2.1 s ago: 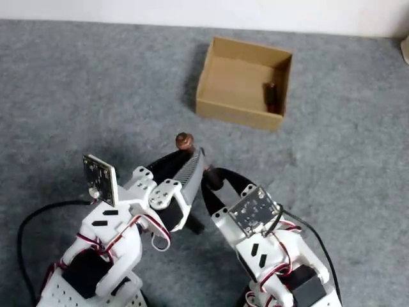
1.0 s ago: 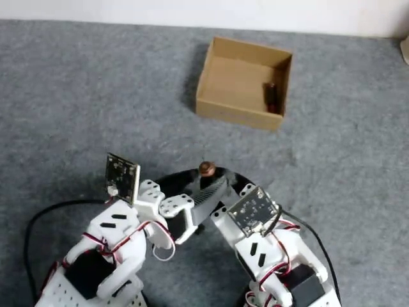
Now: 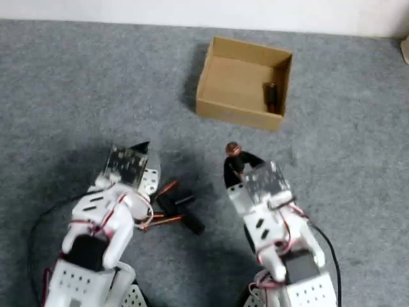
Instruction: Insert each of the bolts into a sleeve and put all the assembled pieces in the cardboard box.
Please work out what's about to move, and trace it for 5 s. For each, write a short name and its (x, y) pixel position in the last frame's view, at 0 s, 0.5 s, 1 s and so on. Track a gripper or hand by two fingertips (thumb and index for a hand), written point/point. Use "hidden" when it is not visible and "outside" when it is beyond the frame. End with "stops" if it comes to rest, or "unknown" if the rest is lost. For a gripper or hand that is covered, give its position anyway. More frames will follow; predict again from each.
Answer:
copper bolt: (236, 162) (253, 95) hidden hidden hidden hidden (261, 97) stops
black sleeve: (236, 163) (252, 93) hidden hidden hidden hidden (261, 94) stops
left gripper: (150, 142)/(158, 152) (138, 142)/(151, 147) (139, 144)/(153, 149) (139, 144)/(153, 149) (139, 144)/(153, 149) (135, 144)/(150, 148) (133, 144)/(147, 148) (122, 144)/(136, 145) (112, 145)/(126, 143) stops
right gripper: (227, 160)/(242, 152) (248, 95)/(260, 91) (252, 90)/(264, 88) (249, 95)/(266, 91) (243, 78)/(265, 77) (230, 72)/(263, 74) (197, 186)/(225, 175) (189, 229)/(205, 211) (182, 229)/(200, 213) (185, 228)/(198, 216) (194, 222)/(205, 213)
hand on the right: outside outside (282, 299)/(299, 266) (277, 301)/(303, 297) outside outside outside outside outside outside outside

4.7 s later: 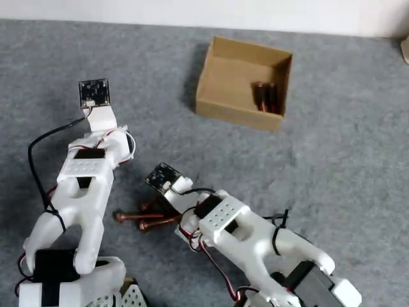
copper bolt: (158, 195) (159, 194) (159, 194) (159, 194) (159, 194) hidden (160, 168) (157, 173) (154, 179) hidden hidden
left gripper: (112, 145)/(126, 143) (112, 145)/(126, 143) (122, 160)/(136, 161) (132, 175)/(146, 180) (142, 190)/(156, 198) (149, 188)/(157, 197) (146, 169)/(148, 178) (145, 167)/(144, 176) (147, 170)/(143, 179) (143, 155)/(145, 160) (135, 128)/(146, 130)
right gripper: (186, 227)/(197, 217) (199, 219)/(210, 210) (207, 216)/(219, 207) (215, 213)/(228, 203) (224, 210)/(237, 200) (224, 210)/(237, 200) (224, 210)/(237, 201) (223, 211)/(237, 201) (223, 211)/(237, 201) (223, 211)/(236, 201) (218, 206)/(232, 196)

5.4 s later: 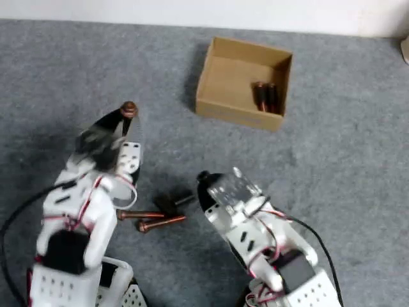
copper bolt: (127, 120) (152, 128) (195, 153) (201, 157) (203, 158) (207, 159) (211, 161) (211, 162) (210, 167) (210, 176) (234, 161)
black sleeve: (208, 181) (209, 177) (209, 176) (211, 177) (212, 176) (213, 174) (215, 172) (214, 171) (212, 173) (209, 176) (233, 160)
left gripper: (124, 110)/(137, 115) (141, 119)/(157, 120) (186, 140)/(202, 144) (192, 144)/(208, 148) (195, 145)/(211, 149) (198, 146)/(214, 150) (202, 148)/(218, 151) (202, 149)/(218, 152) (192, 143)/(210, 147) (177, 133)/(198, 139) (148, 139)/(163, 144)
right gripper: (199, 184)/(214, 174) (198, 178)/(213, 168) (199, 177)/(213, 166) (200, 178)/(214, 166) (202, 178)/(217, 166) (204, 177)/(221, 165) (207, 177)/(225, 164) (207, 177)/(225, 163) (203, 176)/(221, 164) (198, 175)/(216, 165) (223, 160)/(239, 152)

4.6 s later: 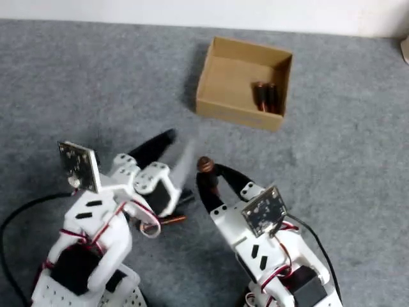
copper bolt: (210, 177) (240, 157) (266, 77) hidden hidden (252, 98) hidden (253, 98) stops
black sleeve: (209, 177) (239, 156) (266, 74) hidden hidden (251, 97) hidden (252, 97) stops
left gripper: (174, 131)/(196, 137) (142, 141)/(155, 146) (134, 153)/(149, 157) (134, 153)/(149, 157) (134, 153)/(149, 157) (131, 153)/(145, 156) (125, 153)/(139, 154) (110, 152)/(124, 150) (87, 152)/(101, 146) (84, 153)/(97, 146) (84, 153)/(97, 146)
right gripper: (197, 175)/(215, 165) (229, 156)/(245, 148) (259, 81)/(273, 77) (248, 94)/(264, 91) (243, 86)/(262, 84) (222, 92)/(248, 91) (201, 167)/(221, 155) (203, 244)/(205, 215) (189, 227)/(189, 201) (184, 214)/(179, 191) (184, 207)/(180, 190)
hand on the right: outside outside (299, 296)/(316, 261) (270, 291)/(293, 270) outside outside outside outside outside outside outside

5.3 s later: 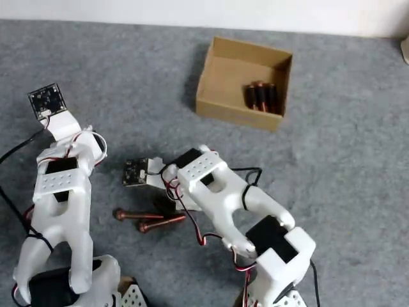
copper bolt: (140, 214) (140, 214) (140, 214) (140, 214) (140, 214) (140, 214) (140, 215) (139, 215) (139, 215) (136, 215) (128, 204)
black sleeve: hidden (193, 184) (226, 185) (230, 201) (231, 202) (231, 204) (232, 207) (233, 210) stops
copper bolt: (161, 223) (162, 223) (162, 223) (162, 223) (162, 223) (162, 223) (162, 223) (162, 223) (162, 222) (170, 235) (188, 261)
left gripper: (84, 153)/(97, 146) (91, 153)/(105, 148) (116, 182)/(134, 186) (134, 202)/(148, 213) (133, 204)/(143, 217) (127, 206)/(131, 220) (126, 207)/(127, 222) (129, 209)/(129, 223) (131, 209)/(130, 223) (131, 207)/(127, 218) (123, 195)/(122, 202)
right gripper: (183, 205)/(180, 190) (194, 191)/(197, 178) (226, 193)/(233, 180) (230, 208)/(237, 195) (230, 210)/(237, 197) (231, 212)/(238, 199) (231, 215)/(238, 202) (232, 218)/(239, 205) stops

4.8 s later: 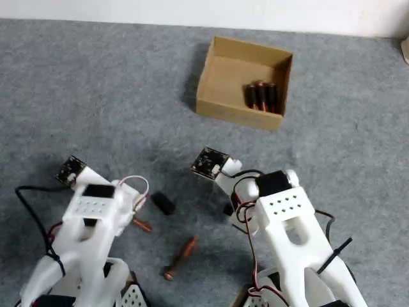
copper bolt: (132, 219) (120, 182) (128, 126) (137, 107) (154, 123) (176, 138) (181, 138) (188, 143) (193, 152) (199, 160) (207, 166)
black sleeve: (233, 212) (233, 210) (217, 193) (207, 175) (209, 168) (211, 165) (207, 168) (206, 168) (207, 171) stops
copper bolt: (181, 258) (199, 266) (206, 269) stops
left gripper: (128, 210)/(123, 219) (115, 173)/(122, 176) (122, 116)/(135, 118) (130, 102)/(148, 100) (145, 122)/(165, 118) (165, 134)/(183, 133) (170, 134)/(186, 131) (177, 138)/(191, 134) (183, 147)/(197, 143) (191, 154)/(203, 152) (176, 152)/(189, 152)
right gripper: (232, 220)/(240, 207) (231, 217)/(240, 205) (215, 203)/(227, 190) (202, 184)/(217, 171) (202, 175)/(218, 164) (204, 173)/(220, 162) (199, 176)/(215, 165) (198, 177)/(214, 166) (200, 178)/(215, 166) (202, 179)/(216, 166) (203, 177)/(218, 165)

